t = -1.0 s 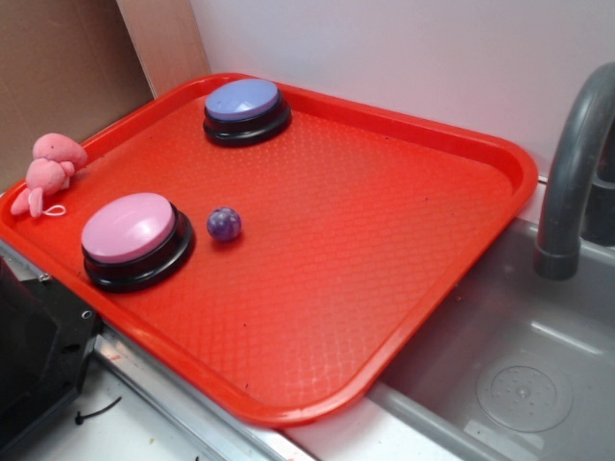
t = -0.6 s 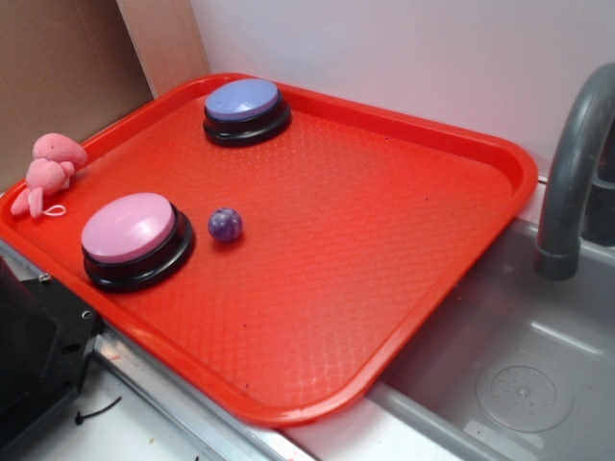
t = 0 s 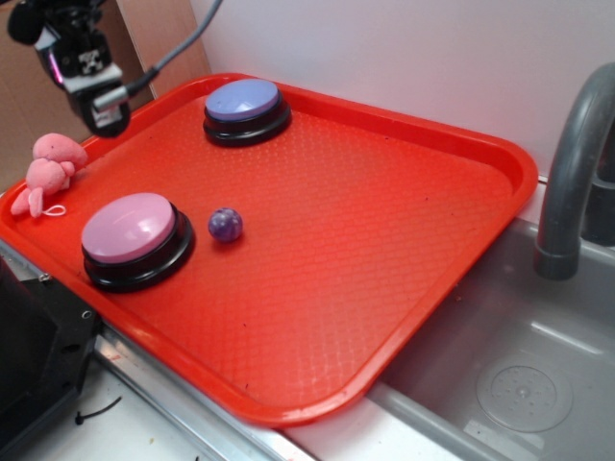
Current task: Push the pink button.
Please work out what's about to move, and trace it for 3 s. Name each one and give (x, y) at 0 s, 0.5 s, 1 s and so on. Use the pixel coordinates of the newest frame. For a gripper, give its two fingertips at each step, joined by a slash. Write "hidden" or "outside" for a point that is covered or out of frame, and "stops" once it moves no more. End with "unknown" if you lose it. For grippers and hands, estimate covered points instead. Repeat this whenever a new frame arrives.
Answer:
robot's right gripper: (93, 89)/(126, 122) (108, 166)/(136, 203) (129, 195)/(156, 231) (163, 198)/(187, 236) (143, 178)/(171, 214) (135, 140)/(168, 176) (136, 117)/(169, 151)

